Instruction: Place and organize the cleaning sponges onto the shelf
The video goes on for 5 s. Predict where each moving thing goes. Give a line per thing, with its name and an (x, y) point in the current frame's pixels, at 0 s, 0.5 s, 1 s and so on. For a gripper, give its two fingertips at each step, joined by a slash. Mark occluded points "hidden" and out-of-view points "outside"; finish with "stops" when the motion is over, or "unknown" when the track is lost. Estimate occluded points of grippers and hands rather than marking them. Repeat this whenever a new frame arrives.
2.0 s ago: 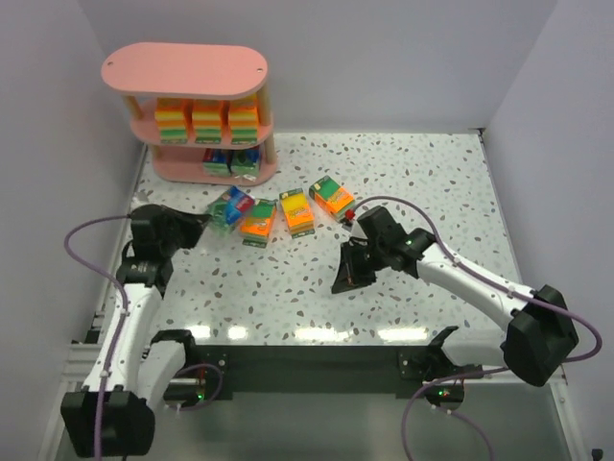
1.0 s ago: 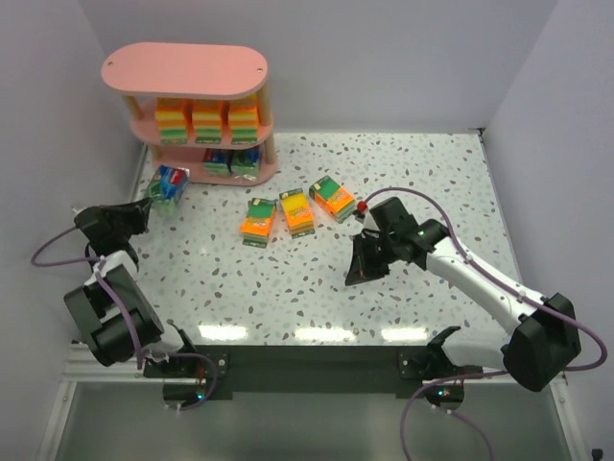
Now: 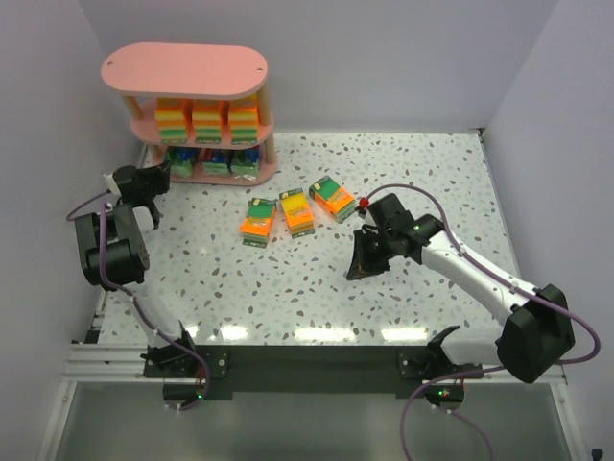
green and orange sponge pack: (258, 222) (258, 222) (258, 222) (258, 222) (258, 222) (258, 222) (258, 222) (258, 222) (253, 206) (245, 186) (207, 141)
robot's left gripper: (167, 163)/(167, 163) (173, 162)/(173, 162) (177, 169)/(171, 148) (169, 175)/(164, 149) (211, 208)/(221, 186) (247, 264)/(262, 240) (253, 246)/(259, 227) (255, 240)/(259, 227) (257, 225)/(257, 225) (248, 230)/(248, 230) (221, 110)/(221, 110)
robot's right gripper: (349, 277)/(349, 277) (349, 276)/(349, 276) (350, 275)/(350, 275) (350, 275)/(352, 275) (338, 274)/(367, 275) (342, 278)/(370, 279) stops

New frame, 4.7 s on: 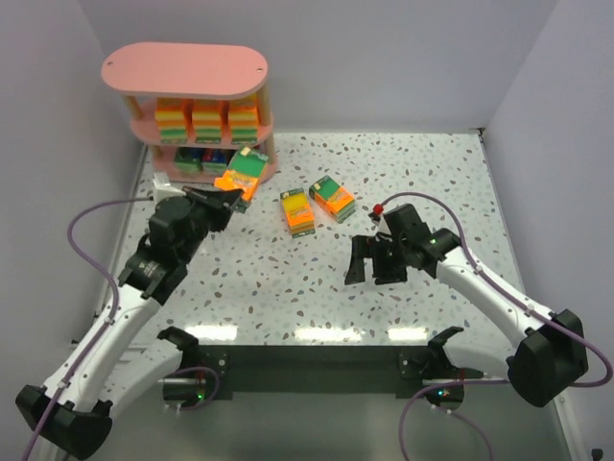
green and orange sponge pack: (242, 177) (175, 109) (113, 46) (124, 62) (133, 60) (139, 58) stops
robot's left gripper: (240, 191)/(240, 191) (206, 81)/(206, 81) (116, 59)/(116, 59) (128, 76)/(128, 76) (129, 63)/(129, 63) (133, 70)/(129, 57) (124, 66)/(118, 48) (253, 195)/(259, 182) (294, 236)/(301, 224) (305, 231)/(308, 219) (303, 227)/(305, 218)

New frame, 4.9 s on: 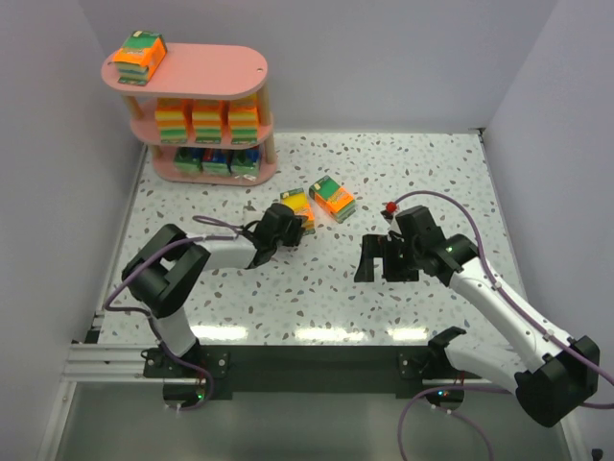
yellow and orange sponge pack: (297, 212) (297, 219) (296, 218) (258, 120) (206, 46) (176, 51) (184, 61) stops
robot's left gripper: (303, 227)/(305, 217) (301, 219)/(302, 217) (294, 232)/(295, 231) (267, 145)/(268, 144) (197, 61)/(197, 60) (180, 71)/(180, 70) (182, 72)/(182, 72) (179, 69)/(179, 67) (177, 72)/(173, 49) (237, 141)/(239, 125) (275, 239)/(284, 225)
robot's right gripper: (356, 279)/(386, 278) (357, 281)/(387, 280) (357, 281)/(387, 280) (351, 280)/(381, 280) (352, 279)/(381, 278) (353, 279)/(382, 278) (353, 279)/(382, 278) (353, 279)/(382, 278) (353, 279)/(382, 278) (357, 272)/(387, 273) (343, 202)/(373, 204)

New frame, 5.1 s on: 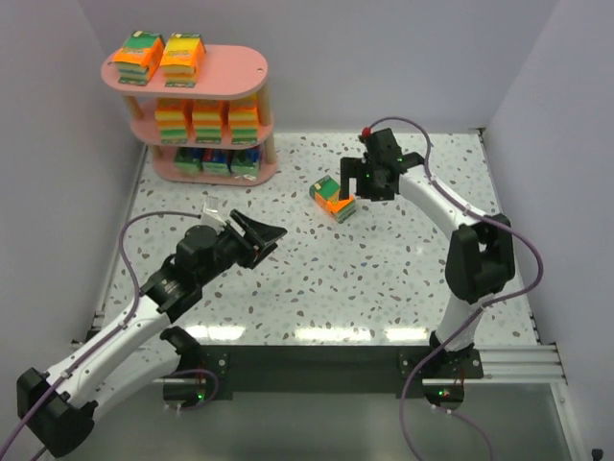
green and orange sponge pack: (333, 199) (333, 199) (331, 200) (322, 204) (320, 205) (320, 205) (321, 204) (322, 198) (325, 192) (331, 152) (304, 44)
robot's left gripper: (275, 243)/(284, 229) (259, 260)/(268, 247) (258, 266)/(268, 252) (269, 272)/(279, 258) (310, 221)/(319, 207) (320, 215)/(328, 199) (318, 223)/(326, 207) (319, 216)/(325, 203) (322, 209)/(323, 207) (331, 170)/(332, 168) (297, 56)/(298, 54)
robot's right gripper: (341, 198)/(371, 198) (365, 172)/(365, 172) (348, 192)/(348, 192) (323, 244)/(323, 244) (357, 230)/(371, 232) (374, 249)/(396, 252) (377, 254)/(401, 258) (379, 254)/(403, 258) (379, 254)/(403, 258) (387, 246)/(411, 250) (387, 245)/(411, 249)

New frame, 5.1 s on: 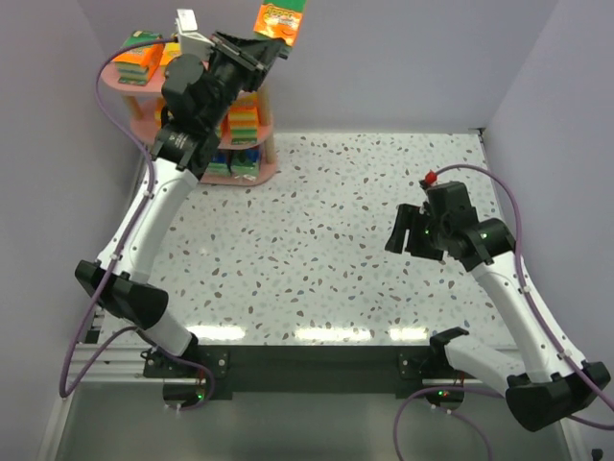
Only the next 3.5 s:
green and orange sponge pack: (280, 15) (228, 48) (221, 63) stops
robot's left gripper: (281, 42)/(281, 40) (232, 68)/(232, 66) (224, 78)/(224, 76) (224, 76)/(224, 73) (222, 71)/(221, 59) (208, 79)/(209, 51) (171, 151)/(199, 141) (151, 195)/(186, 184)

